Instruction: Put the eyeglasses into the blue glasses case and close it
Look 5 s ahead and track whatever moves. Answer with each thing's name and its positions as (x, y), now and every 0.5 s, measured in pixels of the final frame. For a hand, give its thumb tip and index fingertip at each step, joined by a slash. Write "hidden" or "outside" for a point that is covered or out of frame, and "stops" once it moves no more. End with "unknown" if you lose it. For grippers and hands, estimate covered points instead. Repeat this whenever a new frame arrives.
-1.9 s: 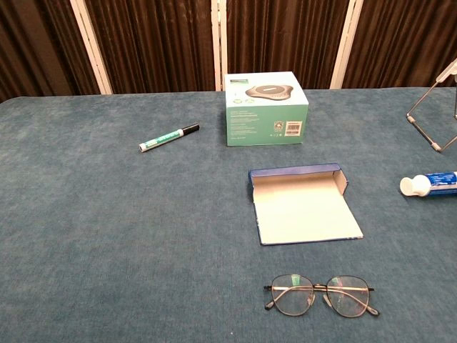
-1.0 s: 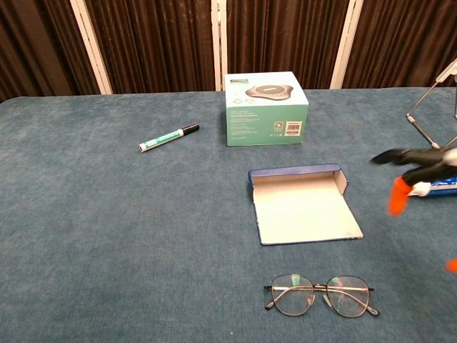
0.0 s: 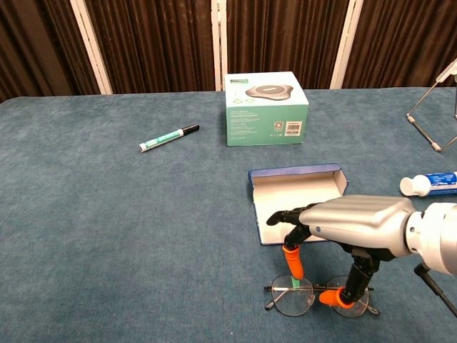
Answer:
thin-framed eyeglasses: (321, 296) (321, 296) (321, 296) (320, 295) (319, 282) (316, 219) (303, 191) (297, 190) (293, 189) stops
five-fingered robot hand: (320, 298)/(299, 279) (321, 291)/(303, 273) (327, 295)/(312, 278) (323, 297)/(319, 286) (318, 282)/(321, 278) (313, 217)/(316, 214) (298, 188)/(301, 188) (300, 194)/(283, 154) (302, 196)/(271, 134) (301, 191)/(274, 133) (301, 184)/(272, 125)

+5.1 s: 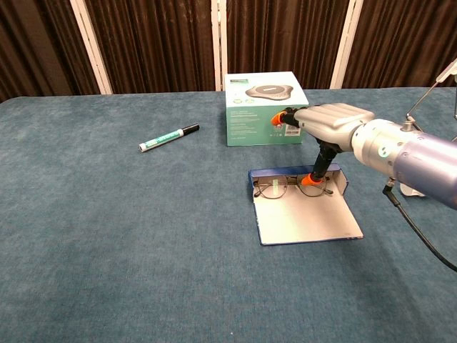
thin-framed eyeglasses: (293, 186) (293, 186) (293, 186) (293, 186) (292, 186) (291, 185) (288, 181) (290, 193) (294, 216) (293, 226) hidden
blue glasses case: (303, 204) (303, 204) (303, 204) (303, 204) (303, 204) (301, 199) (298, 189) (295, 196) (298, 213) (297, 222) (295, 224)
five-fingered robot hand: (301, 182)/(272, 124) (321, 225)/(275, 172) (321, 247)/(278, 200) (321, 241)/(280, 199) (320, 245)/(282, 206) (316, 237)/(288, 208) (311, 218)/(291, 205) (310, 203)/(297, 197) (318, 203)/(307, 199) (310, 204)/(297, 199) (302, 206)/(277, 184)

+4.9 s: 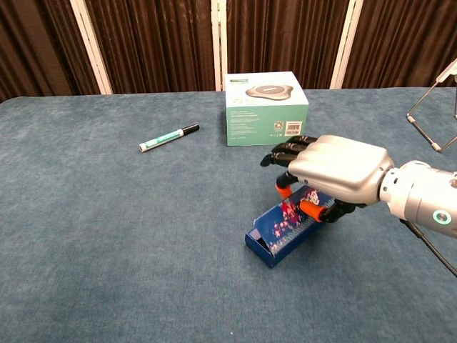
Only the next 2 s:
five-fingered robot hand: (301, 204)/(288, 199) (310, 217)/(248, 146) (327, 244)/(256, 182) (313, 244)/(273, 212) (321, 243)/(261, 192)

